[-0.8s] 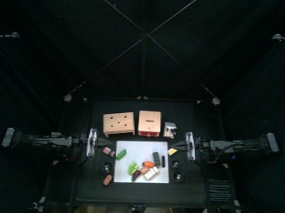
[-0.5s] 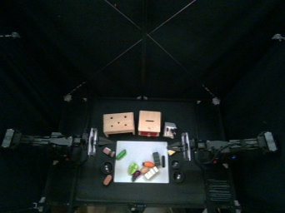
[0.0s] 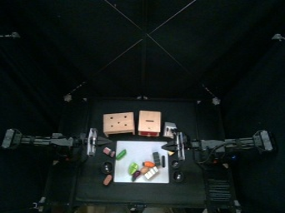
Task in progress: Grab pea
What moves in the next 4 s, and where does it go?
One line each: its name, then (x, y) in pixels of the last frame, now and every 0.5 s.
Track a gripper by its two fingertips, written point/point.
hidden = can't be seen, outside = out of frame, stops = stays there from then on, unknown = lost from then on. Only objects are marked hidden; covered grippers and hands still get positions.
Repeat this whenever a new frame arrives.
left gripper: (113, 142)/(113, 141) (117, 147)/(117, 145) (115, 150)/(117, 144) (113, 154)/(117, 143) (114, 157)/(119, 144) (118, 159)/(122, 148) (122, 161)/(125, 151) (121, 159)/(124, 152) (121, 158)/(123, 152)

